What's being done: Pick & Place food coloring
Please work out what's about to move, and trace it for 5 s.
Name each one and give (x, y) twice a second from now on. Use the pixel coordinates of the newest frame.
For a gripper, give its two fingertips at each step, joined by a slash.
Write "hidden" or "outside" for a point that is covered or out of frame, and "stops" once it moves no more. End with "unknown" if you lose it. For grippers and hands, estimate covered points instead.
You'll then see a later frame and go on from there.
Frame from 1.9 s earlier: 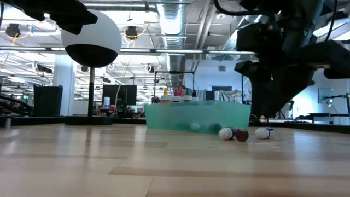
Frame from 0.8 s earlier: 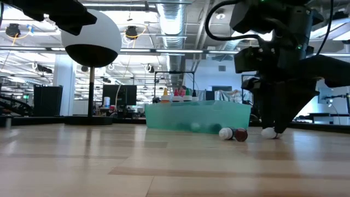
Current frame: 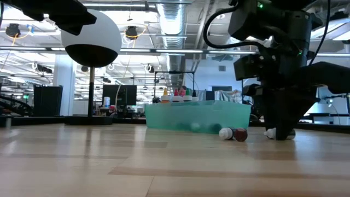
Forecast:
white-capped food coloring bottle: (279, 134) (279, 129) (248, 90) (218, 51) (211, 59) (205, 66) (204, 103) (204, 104) hidden hidden hidden
robot's left gripper: (95, 19)/(84, 11) (95, 19)/(84, 11) (95, 19)/(84, 11) outside outside outside stops
robot's right gripper: (281, 142)/(273, 140) (279, 136)/(273, 135) (248, 81)/(244, 82) (212, 51)/(211, 52) (200, 61)/(200, 61) (199, 66)/(199, 66) (200, 100)/(201, 99) (201, 101)/(202, 101) (202, 101)/(203, 100) (207, 61)/(206, 62) (231, 31)/(227, 37)

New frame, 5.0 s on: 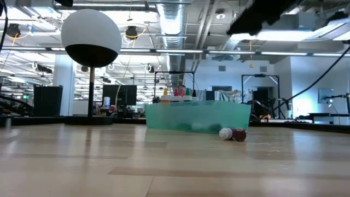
dark white-capped food coloring bottle: (228, 134) (228, 134) (228, 134) (228, 134) (228, 134) (228, 134) (228, 134) (228, 134) (228, 134) (219, 133) (224, 133)
robot's left gripper: outside outside outside outside outside outside (94, 2)/outside (94, 3)/outside (94, 4)/outside stops
robot's right gripper: (231, 31)/(227, 37) outside outside outside outside outside/(234, 12) (249, 102)/(239, 102) (246, 114)/(233, 112) (248, 127)/(235, 124) (251, 141)/(238, 136) (252, 142)/(243, 138)

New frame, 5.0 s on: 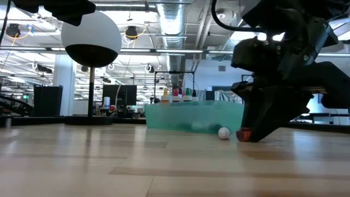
red food coloring bottle: (247, 135) (245, 127) (241, 93) (236, 58) (238, 37) (241, 28) (228, 37) (214, 51) (207, 84) (209, 102) hidden
robot's left gripper: (94, 7)/outside (94, 7)/outside (94, 7)/outside (94, 7)/outside (94, 8)/outside (94, 8)/outside (96, 7)/outside (96, 7)/outside (96, 7)/outside (98, 9)/(86, 2) (106, 16)/(96, 9)
robot's right gripper: (252, 142)/(243, 138) (250, 134)/(243, 132) (237, 103)/(230, 103) (235, 70)/(229, 72) (239, 30)/(234, 33) (241, 27)/(238, 30) (224, 37)/(222, 39) (210, 49)/(210, 50) (200, 84)/(201, 85) (208, 106)/(211, 106) (206, 100)/(209, 101)

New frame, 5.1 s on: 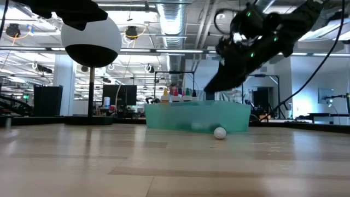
robot's left gripper: (107, 15)/(98, 8) (114, 13)/(105, 4) outside (163, 19)/(156, 15) (222, 58)/(222, 59) (239, 90)/(240, 93) (233, 100)/(235, 104) (229, 114)/(229, 120) (223, 117)/(224, 123) stops
robot's right gripper: (205, 93)/(207, 95) (216, 31)/(212, 39) outside/(237, 1) outside outside outside stops

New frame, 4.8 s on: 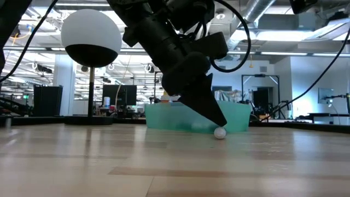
dark white-capped food coloring bottle: (220, 133) (220, 133) (220, 133) (223, 133) (227, 134) (228, 134) (228, 134) stops
robot's left gripper: (222, 119)/(225, 123) (222, 119)/(225, 123) (222, 119)/(225, 122) (229, 134)/(233, 140) (226, 140)/(229, 146) (223, 145)/(225, 151) (222, 148)/(223, 152) (213, 155)/(214, 160) (208, 154)/(208, 158) (209, 153)/(209, 156) (216, 140)/(216, 143)

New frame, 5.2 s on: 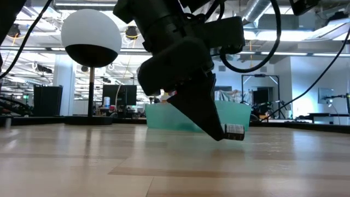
dark white-capped food coloring bottle: (230, 132) (225, 127) (215, 102) (208, 82) (208, 87) (208, 90) hidden hidden hidden hidden hidden
robot's left gripper: (220, 135)/(220, 138) (215, 131)/(215, 135) (209, 72)/(209, 73) (200, 86)/(201, 88) (204, 89)/(205, 91) (204, 92)/(206, 93) (204, 91)/(207, 93) (206, 90)/(208, 92) (215, 61)/(216, 61) outside outside
robot's right gripper: outside outside outside outside outside outside outside outside outside (264, 12)/(260, 16) (252, 15)/(248, 20)

